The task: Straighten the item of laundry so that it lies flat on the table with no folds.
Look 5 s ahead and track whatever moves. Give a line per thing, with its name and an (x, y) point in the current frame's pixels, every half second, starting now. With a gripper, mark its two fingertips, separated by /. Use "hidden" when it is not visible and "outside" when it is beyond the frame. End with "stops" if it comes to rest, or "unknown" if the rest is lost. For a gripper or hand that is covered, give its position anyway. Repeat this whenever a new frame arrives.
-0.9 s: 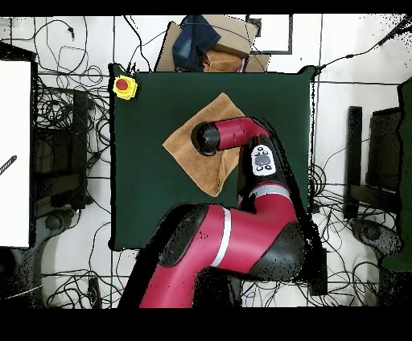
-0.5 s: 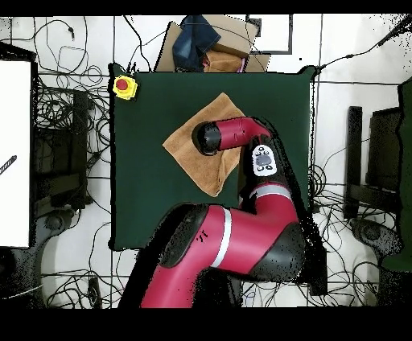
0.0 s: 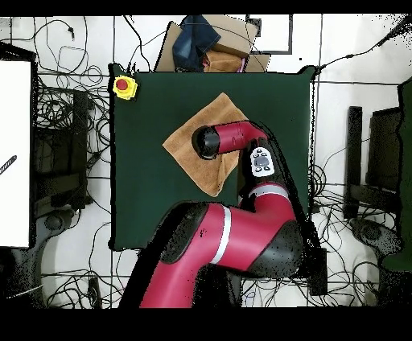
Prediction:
tan towel: (210, 143) (210, 143) (212, 143) (212, 143) (214, 144) (217, 145) (218, 146) (218, 147) (218, 147) (219, 148) (222, 151)
red robot arm's gripper: (208, 151)/(212, 151) (210, 151)/(214, 151) (214, 152)/(219, 152) (215, 153)/(220, 153) (218, 154)/(223, 154) (221, 156)/(226, 156) (222, 158)/(226, 158) (221, 160)/(225, 160) (221, 161)/(226, 161) (223, 163)/(227, 163) (230, 173)/(234, 173)

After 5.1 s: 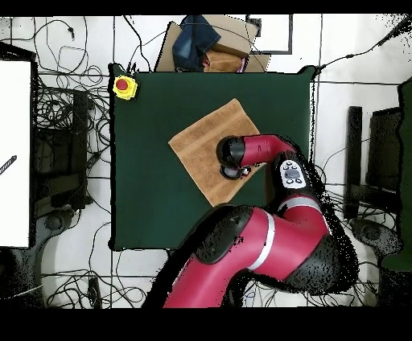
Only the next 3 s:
red robot arm's gripper: (232, 176)/(236, 175) (232, 184)/(243, 182) (225, 180)/(236, 178) (218, 181)/(230, 179) (235, 189)/(248, 188) (248, 196)/(261, 196) (248, 205)/(262, 205)

